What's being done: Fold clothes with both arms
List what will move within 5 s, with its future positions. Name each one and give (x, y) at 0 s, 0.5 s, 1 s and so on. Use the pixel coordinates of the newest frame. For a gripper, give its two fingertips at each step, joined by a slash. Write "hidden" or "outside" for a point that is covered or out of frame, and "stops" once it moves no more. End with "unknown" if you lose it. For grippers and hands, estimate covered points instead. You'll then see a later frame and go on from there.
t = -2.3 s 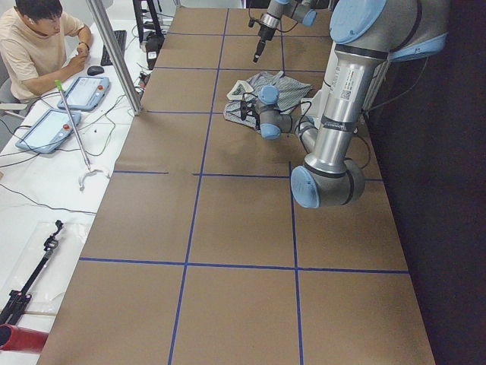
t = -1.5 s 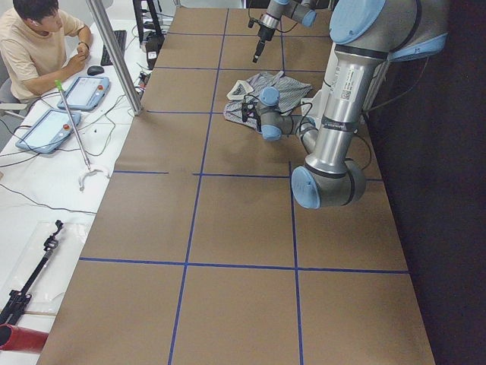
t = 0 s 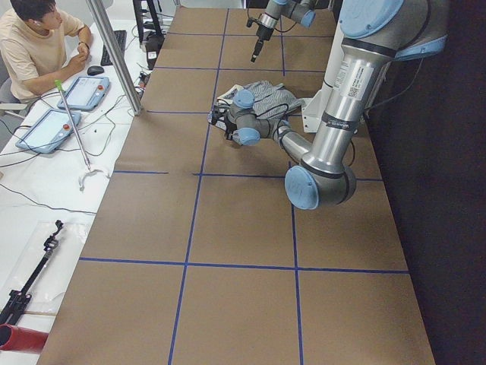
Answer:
striped shirt with cream collar: (254, 107) (237, 117) (219, 127) stops
robot's left gripper: (227, 135)/(227, 135) (186, 136)/(186, 136) (163, 136)/(163, 136) (161, 138)/(162, 136) (156, 142)/(158, 133) (159, 148)/(162, 139) stops
robot's right gripper: (252, 62)/(253, 57) (250, 61)/(251, 56) (249, 60)/(250, 56) (246, 63)/(248, 59) (238, 77)/(240, 72) (239, 96)/(238, 88) (250, 115)/(244, 105) (257, 122)/(252, 113) (260, 122)/(256, 115) (260, 122)/(257, 116) (257, 115)/(257, 115)

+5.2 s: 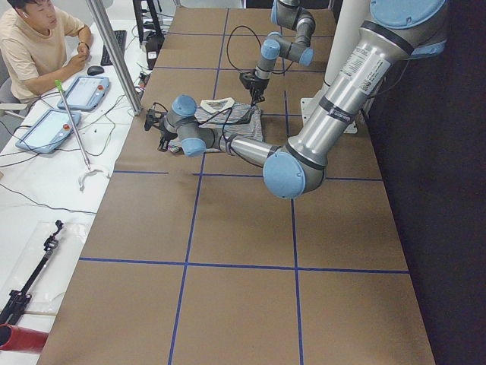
robot's left gripper: (160, 150)/(163, 140) (161, 149)/(163, 139) (161, 147)/(163, 137) (161, 145)/(164, 135) (168, 143)/(171, 132) (173, 145)/(175, 135) stops
robot's right gripper: (253, 106)/(253, 106) (250, 100)/(250, 100) (253, 99)/(253, 99) (252, 97)/(248, 87) (225, 105)/(222, 93) (204, 114)/(203, 101) (197, 118)/(197, 106) (200, 121)/(200, 111) (204, 124)/(203, 115) (205, 124)/(205, 116) (205, 120)/(205, 120)

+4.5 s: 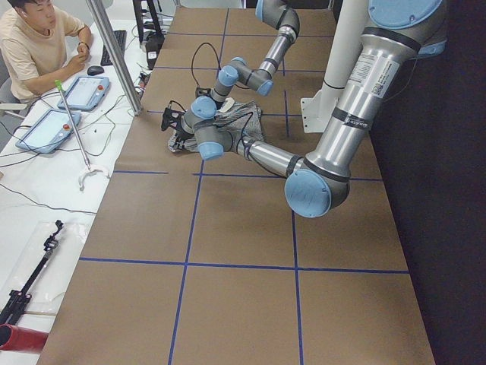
robot's right gripper: (206, 124)/(205, 116) (205, 120)/(205, 120) (203, 114)/(203, 114) (204, 109)/(204, 109) (201, 105)/(201, 105) (201, 106)/(200, 97) (220, 100)/(220, 91) (243, 100)/(245, 93) (251, 103)/(254, 98) stops

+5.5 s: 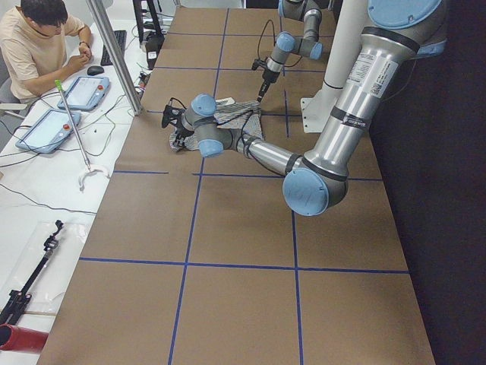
robot's right gripper: (258, 101)/(258, 101) (261, 103)/(261, 102) (256, 102)/(257, 99) (250, 104)/(253, 100) (250, 105)/(254, 100) stops

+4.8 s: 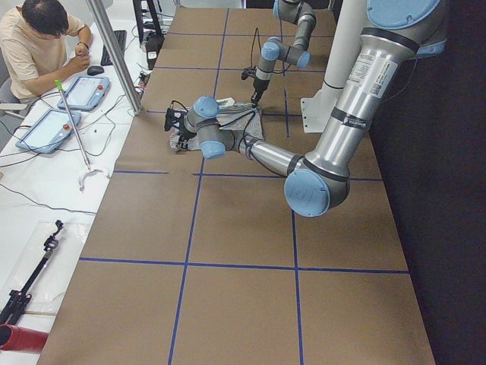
striped shirt with cream collar: (218, 125) (221, 124) (223, 123) (225, 122) (227, 122) (229, 121) (235, 118) (237, 115) (232, 115) (227, 114) (224, 115)
robot's left gripper: (178, 146)/(179, 136) (199, 137)/(199, 126) (248, 136)/(245, 125) (266, 140)/(262, 129) (274, 141)/(270, 132) (275, 140)/(272, 134) (274, 134)/(274, 134) (279, 114)/(279, 114) (246, 107)/(246, 107) (220, 117)/(220, 116) (202, 125)/(202, 125)
robot's right gripper: (254, 108)/(254, 107) (253, 103)/(254, 103) (258, 99)/(259, 98) (261, 97)/(261, 96) (261, 97)/(261, 96) (261, 97)/(261, 96) (263, 96)/(263, 96) (277, 84)/(277, 84) (245, 80)/(245, 79) (220, 87)/(220, 87) (211, 92)/(212, 92)

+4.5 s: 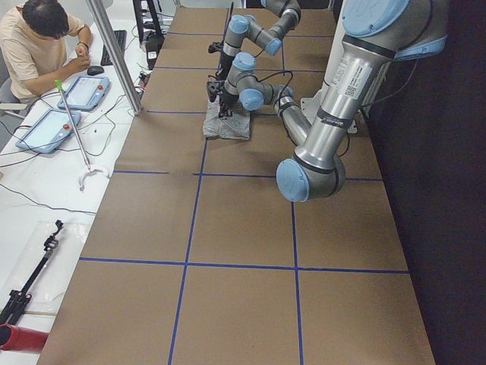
robot's left gripper: (220, 117)/(220, 116) (202, 125)/(202, 125) (178, 140)/(179, 133) (178, 133)/(179, 125) (158, 163)/(164, 152) (140, 215)/(155, 195) (180, 255)/(193, 229) (195, 255)/(209, 232) (197, 257)/(211, 234) stops
robot's right gripper: (220, 87)/(220, 87) (211, 92)/(211, 92) (193, 92)/(198, 88) (189, 82)/(196, 75) (185, 51)/(189, 45) (193, 20)/(193, 12) (212, 19)/(212, 13) (216, 21)/(214, 15) (218, 24)/(216, 17) (217, 24)/(215, 17) (220, 28)/(218, 21)

